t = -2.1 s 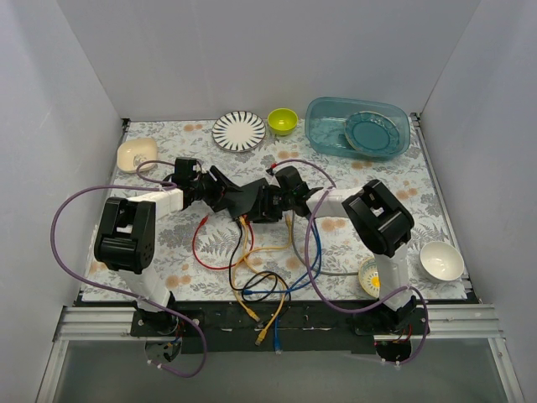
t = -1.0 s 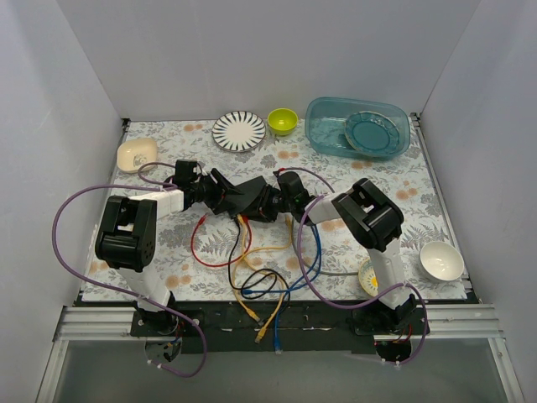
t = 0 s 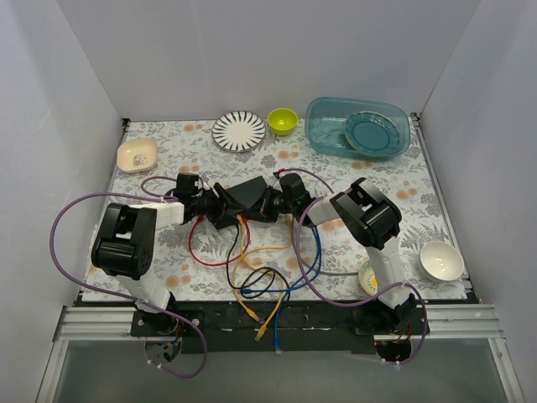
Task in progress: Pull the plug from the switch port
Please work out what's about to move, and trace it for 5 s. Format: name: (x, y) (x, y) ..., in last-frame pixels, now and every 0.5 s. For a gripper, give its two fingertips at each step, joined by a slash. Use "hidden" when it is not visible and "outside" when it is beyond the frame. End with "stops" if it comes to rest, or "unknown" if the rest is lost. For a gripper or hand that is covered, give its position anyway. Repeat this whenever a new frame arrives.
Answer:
black network switch: (248, 196) (251, 196) (253, 194) (252, 194) (251, 195) (250, 195) (251, 192) (252, 190) (258, 193) stops
red cable: (219, 241) (222, 248) (256, 240) stops
yellow cable: (268, 272) (268, 272) (272, 269) (279, 265) stops
grey cable: (321, 256) (321, 256) (325, 257) (346, 252) stops
robot's left gripper: (239, 220)/(246, 208) (240, 217)/(247, 205) (231, 210)/(239, 198) (226, 203)/(235, 191) (233, 192)/(240, 180) (235, 195)/(242, 183) (235, 195)/(242, 184) (234, 198)/(241, 187) (231, 198)/(238, 186) (241, 186)/(246, 174) (259, 198)/(265, 188)
robot's right gripper: (244, 217)/(244, 217) (250, 226)/(250, 226) (295, 219)/(295, 219) (283, 198)/(293, 199) (245, 219)/(251, 221) (238, 212)/(243, 215) (239, 210)/(242, 213) (241, 209)/(241, 209) (255, 215)/(255, 215) stops

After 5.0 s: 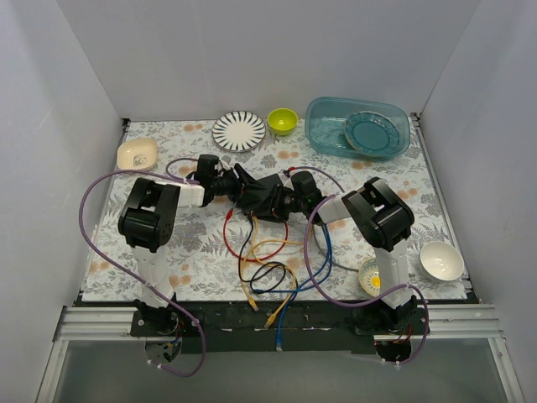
robot's left gripper: (259, 198)/(265, 188) (251, 195)/(257, 184) (250, 196)/(256, 185) (249, 195)/(255, 185) stops
robot's right gripper: (254, 213)/(258, 216) (254, 211)/(258, 215) (253, 208)/(256, 211) (251, 209)/(255, 212) (251, 209)/(255, 212) (252, 211)/(253, 212) (253, 213)/(253, 213) (265, 224)/(265, 224) (268, 202)/(274, 204) (252, 218)/(259, 219) (245, 213)/(251, 215)

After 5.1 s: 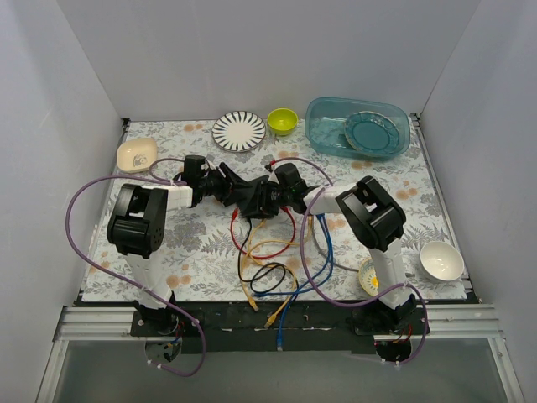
red cable: (263, 234) (263, 234) (263, 234) (263, 234) (263, 234) (263, 234) (263, 234) (265, 232) (265, 231) (249, 236) (246, 235)
yellow cable: (251, 264) (251, 264) (251, 264) (251, 264) (251, 264) (252, 266) (253, 266) (253, 266) (252, 265) (243, 260) (241, 259)
yellow cable: (280, 264) (280, 264) (280, 264) (280, 264) (280, 264) (280, 264) (280, 264) (280, 264) (279, 264) (271, 263) (269, 263)
black cable: (263, 269) (262, 269) (262, 269) (262, 269) (262, 269) (264, 269) (265, 269) (265, 268) (262, 266) (247, 254) (246, 254)
robot's left gripper: (244, 197)/(251, 186) (244, 197)/(250, 187) (243, 197)/(249, 187) (243, 198)/(249, 187) (242, 199)/(249, 189) (240, 203)/(247, 192) (232, 210)/(239, 198) (231, 216)/(237, 208) (239, 203)/(245, 194) (240, 183)/(247, 173) (220, 180)/(229, 165)
robot's right gripper: (242, 214)/(248, 216) (244, 214)/(247, 216) (245, 213)/(247, 214) (245, 211)/(246, 212) (246, 213)/(246, 213) (252, 219)/(252, 219) (269, 208)/(277, 208) (302, 173)/(302, 173) (286, 192)/(286, 192) (284, 209)/(284, 209) (255, 176)/(255, 176)

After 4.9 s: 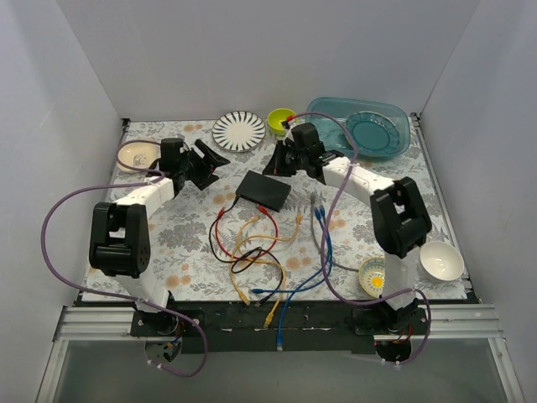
robot's left gripper: (218, 177)/(229, 161) (220, 198)/(230, 177) (224, 200)/(233, 180) (233, 198)/(238, 192) stops
robot's right gripper: (263, 173)/(263, 173) (247, 193)/(247, 193) (253, 190)/(253, 190) (256, 186)/(256, 186) stops

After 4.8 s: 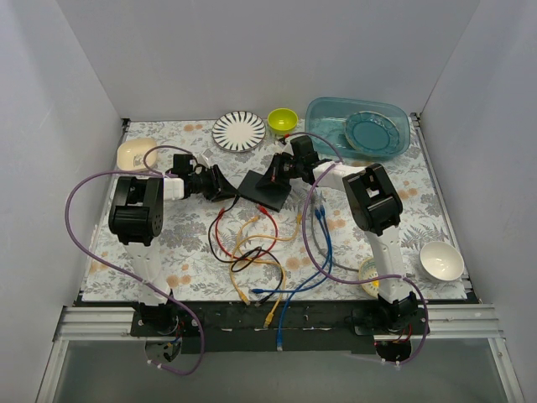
black network switch: (264, 191) (265, 190) (268, 189) (271, 186) (272, 186) (275, 182) stops
black cable: (246, 254) (246, 254) (247, 254) (252, 257) (252, 257) (254, 261) stops
blue cable: (305, 279) (305, 279) (305, 279) (305, 279) (305, 279) (305, 279) (305, 279) (305, 279) (305, 279) (304, 280) (288, 287)
robot's left gripper: (234, 195)/(238, 193) (237, 196)/(241, 193) (238, 196)/(240, 195) (247, 197)/(249, 196) (247, 197)/(249, 196) (247, 205)/(249, 204) (216, 214)/(235, 199) (208, 207)/(228, 187) (288, 218)/(311, 211) (337, 244)/(359, 243) (322, 246)/(324, 246)
robot's right gripper: (258, 186)/(258, 186) (259, 185)/(259, 185) (260, 185)/(260, 185) (265, 183)/(265, 183) (251, 209)/(251, 209) (258, 200)/(258, 200) (266, 192)/(268, 193) (310, 200)/(310, 200) (344, 203)/(344, 203) (354, 194)/(354, 194) (356, 205)/(356, 205)

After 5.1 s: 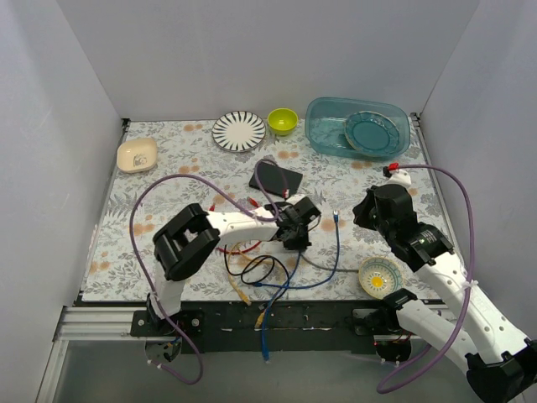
red cable: (237, 228) (197, 235) (147, 244) (137, 244) (137, 243) (135, 250) (131, 253) (130, 252) (132, 250) (106, 270) (109, 276)
yellow cable: (239, 261) (210, 260) (177, 257) (172, 256) (172, 256) (168, 262) (167, 264) (168, 264) (168, 263) (158, 267) (158, 267)
yellow cable: (267, 265) (232, 261) (194, 255) (189, 254) (189, 254) (188, 258) (187, 259) (187, 259) (187, 258) (179, 260) (179, 260)
black cable: (255, 264) (225, 264) (187, 264) (181, 264) (181, 264) (178, 265) (177, 265) (178, 265) (178, 265) (172, 269) (172, 269)
blue cable: (310, 263) (286, 256) (260, 249) (256, 248) (249, 235) (245, 207) (245, 200) (245, 200) (222, 213) (168, 231) (168, 231)
blue cable: (283, 289) (242, 285) (210, 278) (205, 277) (205, 277) (202, 278) (203, 278) (204, 276) (204, 276) (196, 274) (196, 274)
grey cable: (336, 256) (277, 250) (223, 240) (215, 238) (214, 234) (193, 217) (186, 212) (186, 212) (186, 220) (158, 242) (158, 242)
robot's left gripper: (301, 249)/(302, 249) (200, 240)/(201, 239) (159, 204)/(160, 202) (281, 255)/(283, 256) (269, 267)/(270, 267) (197, 234)/(197, 233) (188, 205)/(192, 200) (245, 201)/(250, 197) (206, 218)/(206, 217) (146, 239)/(146, 238) (223, 156)/(225, 154)
robot's right gripper: (355, 209)/(355, 209) (351, 212)/(351, 212) (350, 211)/(350, 211) (343, 211)/(343, 211) (339, 210)/(339, 210) (342, 208)/(342, 208) (341, 209)/(341, 209) (337, 210)/(337, 210) (338, 206)/(338, 206) (323, 203)/(323, 203) (310, 194)/(310, 194)

